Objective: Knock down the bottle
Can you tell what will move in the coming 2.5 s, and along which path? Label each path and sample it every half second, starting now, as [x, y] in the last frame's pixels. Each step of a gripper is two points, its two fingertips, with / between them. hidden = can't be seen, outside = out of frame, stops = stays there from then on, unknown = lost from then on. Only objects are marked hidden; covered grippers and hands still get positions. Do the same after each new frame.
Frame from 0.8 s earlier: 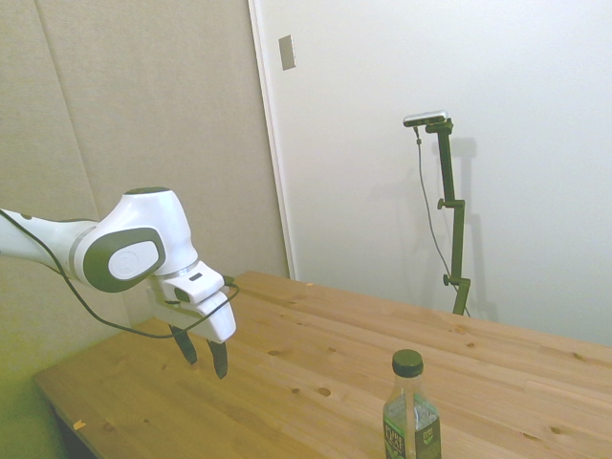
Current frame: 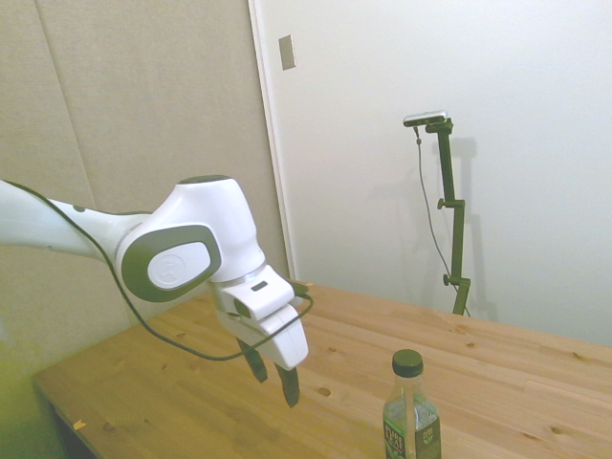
gripper: [286, 396]/[259, 375] [334, 396]/[305, 373] [380, 404]/[350, 378] [389, 399]/[373, 384] [397, 384]/[394, 381] [427, 364]/[427, 364]

